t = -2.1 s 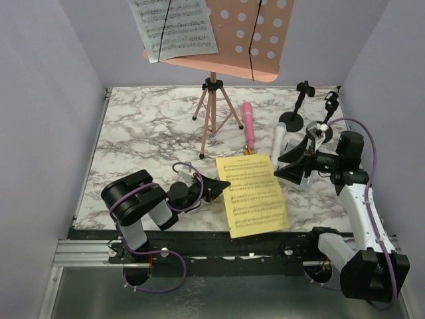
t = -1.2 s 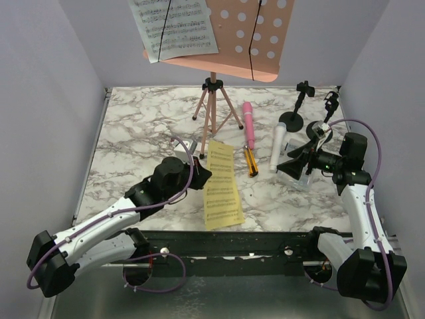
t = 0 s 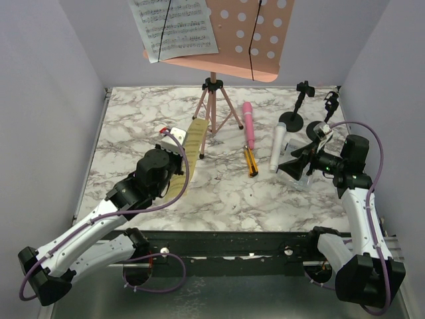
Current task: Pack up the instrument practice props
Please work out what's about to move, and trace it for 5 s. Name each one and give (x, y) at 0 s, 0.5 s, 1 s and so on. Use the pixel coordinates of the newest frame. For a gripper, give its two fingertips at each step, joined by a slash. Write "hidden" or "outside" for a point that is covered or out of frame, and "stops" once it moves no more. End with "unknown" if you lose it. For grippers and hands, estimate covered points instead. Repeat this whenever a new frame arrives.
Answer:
yellow sheet of music: (186, 159) (179, 150) (159, 135) (144, 134) (145, 123) (150, 119) (149, 127) (149, 131) stops
robot's left gripper: (182, 149)/(182, 149) (168, 140)/(168, 140) (149, 126)/(149, 126) (137, 117)/(137, 117) (141, 102)/(141, 102) (132, 104)/(132, 104) (116, 119)/(127, 107) (116, 120)/(128, 106) (118, 96)/(129, 86) (124, 77)/(129, 67) (134, 54)/(138, 47)

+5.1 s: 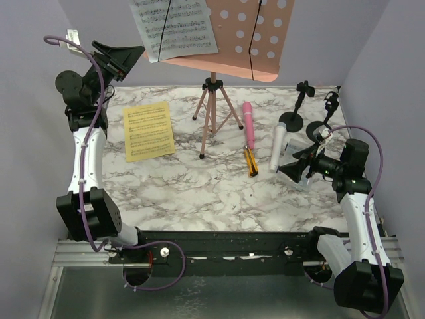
white sheet of music: (174, 25) (174, 25) (173, 25) (146, 22) (112, 19) (100, 40) (123, 88) (138, 107) (148, 118) (148, 122) (148, 124)
robot's left gripper: (136, 53)/(141, 46) (146, 47)/(151, 41) (155, 38)/(157, 35) (149, 36)/(149, 36) (88, 30)/(88, 30) (78, 52)/(78, 52) (113, 106)/(113, 106) (129, 117)/(129, 117) (133, 128)/(134, 126) (117, 133)/(122, 114) (137, 120)/(144, 107)

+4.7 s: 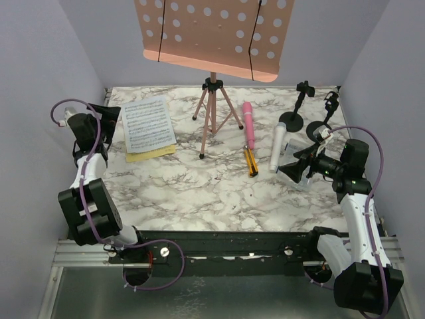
pink tripod music stand: (214, 58) (214, 58) (214, 58) (214, 59) (214, 60) (215, 64) (218, 70) (221, 75) (227, 81) stops
robot's left gripper: (113, 126)/(119, 107) (171, 118)/(184, 117) (195, 125)/(206, 129) (204, 132)/(212, 135) (207, 138)/(210, 139) (213, 147)/(214, 148) (219, 157)/(220, 158) (224, 163)/(226, 164) (229, 171)/(231, 172) (217, 162)/(232, 169) (202, 152)/(221, 166)

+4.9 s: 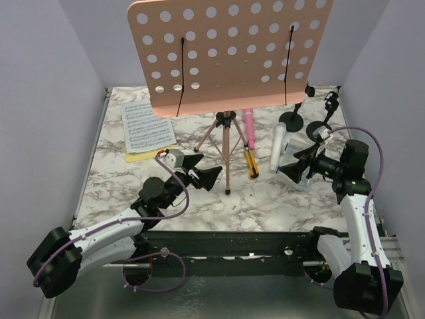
robot's left gripper: (204, 155)/(222, 167) (202, 133)/(218, 147) (213, 124)/(221, 132) (217, 122)/(221, 126) (219, 124)/(220, 125) (216, 122)/(217, 122) (214, 120)/(214, 119) (211, 119)/(211, 114) (200, 133)/(209, 128) (199, 138)/(216, 152) (202, 139)/(218, 159)

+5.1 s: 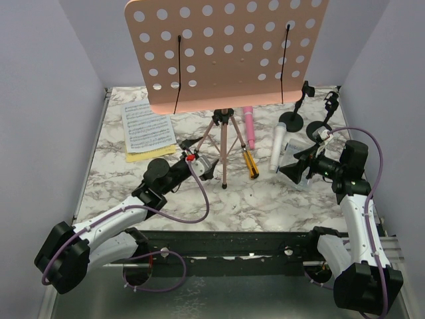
robot's left gripper: (203, 137)/(218, 158) (207, 125)/(217, 141) (213, 120)/(220, 133) (215, 115)/(222, 127) (209, 112)/(217, 124) (215, 114)/(222, 128) (218, 114)/(223, 126) (218, 116)/(221, 123) (219, 119)/(221, 122) (220, 121)/(221, 122) (218, 119)/(225, 125)

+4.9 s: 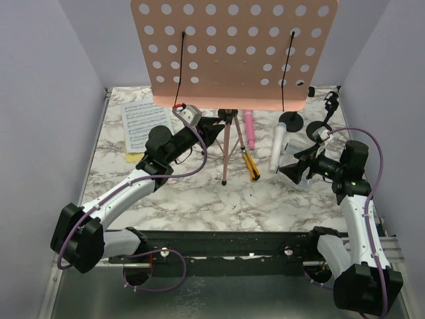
yellow sheet of music: (149, 131) (149, 131) (149, 131) (149, 132) (149, 132) (149, 133) (134, 166) (129, 176) stops
white sheet of music: (148, 124) (148, 124) (148, 124) (148, 124) (148, 124) (147, 125) (137, 157) (133, 168) stops
pink tripod music stand: (230, 78) (213, 85) (186, 90) (185, 91) (184, 92) (183, 93) (167, 119) (163, 127) stops
yellow utility knife: (250, 165) (249, 167) (249, 167) (256, 169) (264, 170) (272, 171) stops
robot's left gripper: (219, 119)/(224, 124) (206, 129)/(222, 145) (197, 126)/(217, 142) (191, 106)/(212, 115) (192, 94)/(213, 102) (208, 102)/(208, 102) (207, 108)/(207, 108) (202, 108)/(202, 108) (203, 120)/(204, 120) (184, 133)/(203, 142) (166, 144)/(189, 153)
robot's right gripper: (280, 168)/(294, 155) (280, 168)/(294, 155) (280, 168)/(294, 155) (280, 168)/(294, 155) (280, 168)/(294, 155) (280, 168)/(294, 155) (280, 168)/(294, 155) (280, 168)/(294, 155) (280, 168)/(294, 155) (279, 170)/(291, 158) (262, 159)/(270, 143)

